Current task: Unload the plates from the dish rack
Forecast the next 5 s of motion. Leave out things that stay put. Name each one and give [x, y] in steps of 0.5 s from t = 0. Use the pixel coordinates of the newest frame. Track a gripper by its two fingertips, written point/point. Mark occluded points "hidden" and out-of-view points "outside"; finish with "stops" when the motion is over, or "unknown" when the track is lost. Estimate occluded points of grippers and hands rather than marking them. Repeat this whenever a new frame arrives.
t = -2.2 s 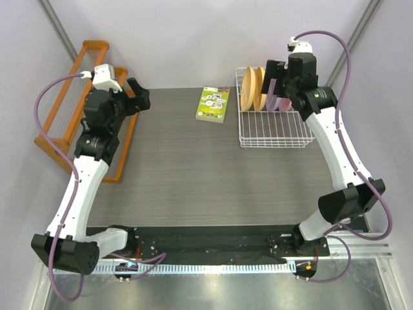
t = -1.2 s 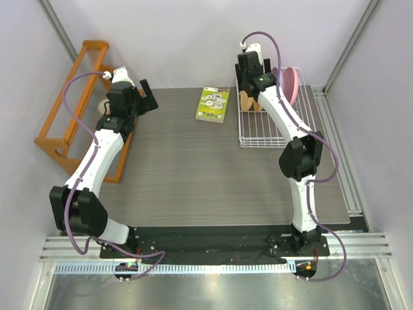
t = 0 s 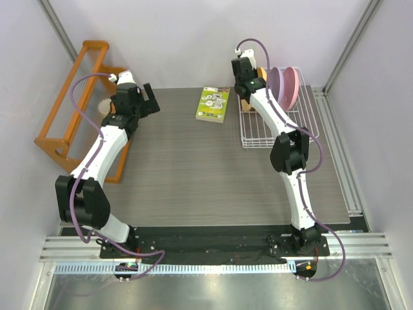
yellow plate: [248, 90] [247, 85] [237, 75] [212, 93] [198, 119] [192, 122] [182, 137] [171, 151] [167, 158] stops
robot's left gripper: [134, 110]/[155, 103] [133, 112]/[154, 105] [140, 112]/[161, 106] [164, 122]/[180, 114] [171, 126]/[183, 117] [176, 125]/[176, 125] [164, 142]/[164, 142] [151, 163]/[153, 161] [140, 171]/[153, 162] [139, 169]/[153, 158] [139, 168]/[154, 157]
robot's right gripper: [253, 85]/[255, 85] [254, 77]/[255, 76] [255, 68]/[256, 67] [235, 89]/[236, 89] [221, 118]/[222, 118] [216, 120]/[217, 120] [231, 107]/[246, 109] [253, 91]/[268, 93] [260, 94]/[269, 92] [266, 90]/[267, 90] [267, 83]/[268, 83]

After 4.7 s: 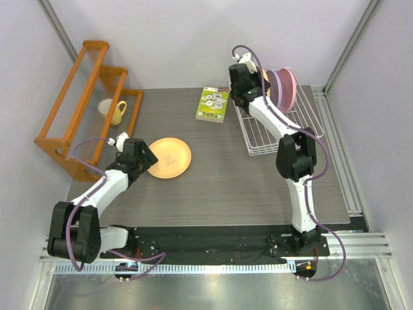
yellow plate: [261, 89] [252, 92] [228, 112] [208, 127] [199, 131] [187, 137] [169, 149] [171, 156] stops
robot's left gripper: [139, 168]/[153, 158] [140, 163]/[158, 152] [160, 140]/[176, 131] [173, 133]/[187, 126] [178, 133]/[181, 132] [163, 140]/[164, 140] [146, 154]/[147, 154] [141, 164]/[154, 156] [145, 151]/[161, 142] [161, 137]/[176, 132] [163, 138]/[178, 133]
robot's right gripper: [267, 85]/[268, 84] [270, 73]/[271, 73] [256, 90]/[257, 90] [231, 128]/[232, 128] [223, 129]/[225, 129] [226, 121]/[239, 124] [238, 120]/[253, 123] [253, 110]/[269, 112] [267, 103]/[281, 102] [272, 92]/[282, 90] [282, 89]/[282, 89]

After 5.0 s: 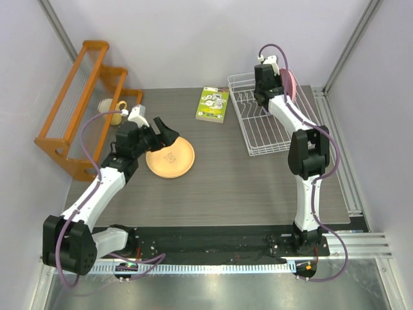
purple plate: [272, 92] [273, 85] [276, 76] [243, 87] [219, 118] [210, 126] [197, 130] [178, 139] [169, 148] [169, 153] [170, 156]
robot's left gripper: [163, 138]/[178, 133] [163, 138]/[178, 133] [163, 137]/[178, 132] [167, 133]/[181, 129] [179, 129]/[193, 126] [185, 132]/[192, 131] [182, 135]/[182, 135] [158, 144]/[159, 143] [149, 156]/[149, 156] [143, 163]/[157, 156] [144, 154]/[161, 145]
robot's right gripper: [282, 89]/[282, 89] [282, 84]/[282, 84] [287, 78]/[287, 78] [269, 81]/[269, 81] [243, 122]/[243, 122] [236, 126]/[236, 126] [232, 125]/[241, 126] [257, 108]/[269, 109] [269, 104]/[281, 105] [276, 99]/[288, 99] [290, 86]/[302, 86]

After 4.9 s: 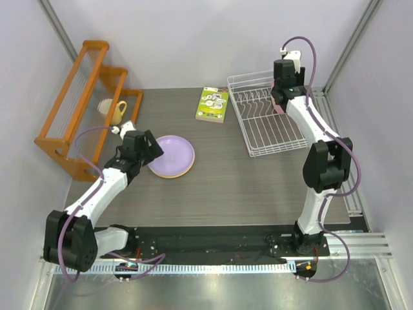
pink plate: [283, 91] [282, 91] [289, 85] [299, 76] [289, 65] [246, 98] [222, 118] [215, 125] [208, 136] [192, 137] [182, 143]
robot's left gripper: [143, 158]/[160, 148] [149, 148]/[165, 139] [150, 147]/[167, 139] [151, 146]/[167, 138] [158, 140]/[174, 134] [172, 131]/[187, 127] [180, 132]/[194, 129] [188, 136]/[194, 134] [187, 139]/[187, 139] [171, 141]/[171, 141] [158, 149]/[159, 149]
robot's right gripper: [289, 87]/[301, 88] [294, 89]/[297, 89] [296, 87]/[297, 87] [305, 78]/[306, 78] [311, 67]/[313, 67] [266, 97]/[267, 98] [243, 125]/[244, 125] [234, 130]/[235, 130] [229, 133]/[234, 135] [228, 131]/[236, 134] [229, 134]/[238, 137]

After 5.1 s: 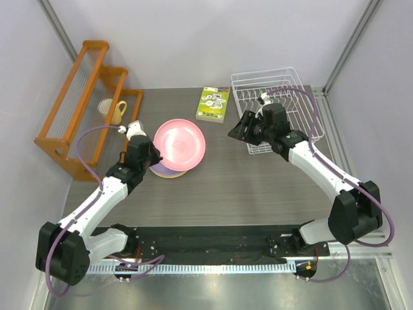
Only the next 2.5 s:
pink plate: [179, 145] [171, 151] [171, 154] stops
robot's left gripper: [157, 151]/[158, 151] [149, 158]/[149, 158] [143, 162]/[151, 158] [137, 159]/[158, 149] [145, 141]/[167, 134] [163, 134]/[186, 133]
robot's right gripper: [229, 134]/[239, 137] [229, 137]/[239, 140] [229, 137]/[239, 140] [233, 138]/[249, 141] [255, 129]/[278, 130] [262, 133]/[286, 134]

